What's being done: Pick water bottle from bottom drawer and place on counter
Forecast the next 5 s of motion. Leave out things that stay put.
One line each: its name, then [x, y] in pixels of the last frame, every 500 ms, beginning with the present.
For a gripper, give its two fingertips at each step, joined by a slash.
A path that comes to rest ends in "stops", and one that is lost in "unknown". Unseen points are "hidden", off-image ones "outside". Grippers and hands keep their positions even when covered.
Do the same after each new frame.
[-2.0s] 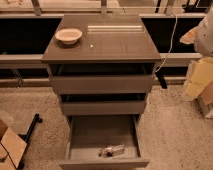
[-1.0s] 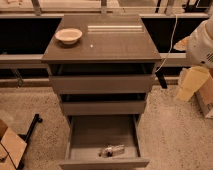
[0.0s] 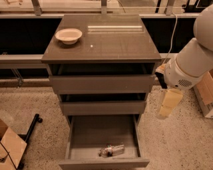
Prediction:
robot gripper: [161, 117]/[156, 70] [152, 122]/[149, 77] [143, 127]/[142, 84] [138, 126]/[141, 87] [136, 127]/[140, 89] [133, 130]/[138, 94] [130, 128]/[136, 96] [129, 131]/[135, 99] [126, 134]/[132, 104] [125, 136]/[131, 107] [124, 138]/[129, 110]

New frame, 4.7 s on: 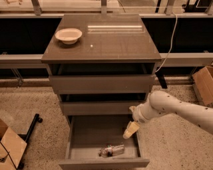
robot gripper: [125, 137]/[130, 108] [123, 139]/[128, 111] [121, 140]/[126, 114] [120, 142]/[125, 116] [118, 143]/[124, 118] [117, 144]/[123, 121] [116, 146]/[122, 123] [115, 147]/[121, 125] [114, 147]/[120, 127] [113, 149]/[119, 129] [112, 151]/[118, 132]

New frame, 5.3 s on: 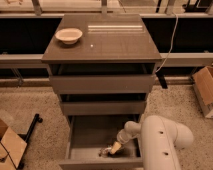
clear plastic water bottle: [112, 150] [112, 150] [110, 148] [109, 146] [111, 142] [114, 137] [119, 130] [121, 118] [124, 106] [127, 98] [129, 86]
robot gripper: [112, 153]/[118, 134] [112, 153]/[117, 138] [112, 152]/[115, 142] [112, 151]/[115, 141] [115, 148]/[118, 137] [120, 143]/[122, 132] [125, 138]/[127, 125] [127, 125]/[129, 111] [129, 113]/[132, 98] [132, 105]/[135, 91] [134, 93]/[137, 79]

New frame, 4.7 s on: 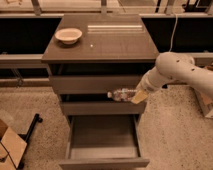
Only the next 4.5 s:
clear plastic water bottle: [128, 95] [129, 81] [130, 67] [130, 59] [126, 51] [122, 40] [119, 39] [117, 41] [119, 39] [120, 38]
robot gripper: [133, 102]/[136, 88] [135, 88]/[137, 74] [136, 74]/[138, 60] [135, 66]/[138, 51] [131, 58]/[134, 44] [128, 48]/[131, 34] [124, 47]/[128, 34] [121, 49]/[126, 36] [120, 48]/[126, 32] [119, 48]/[127, 28]

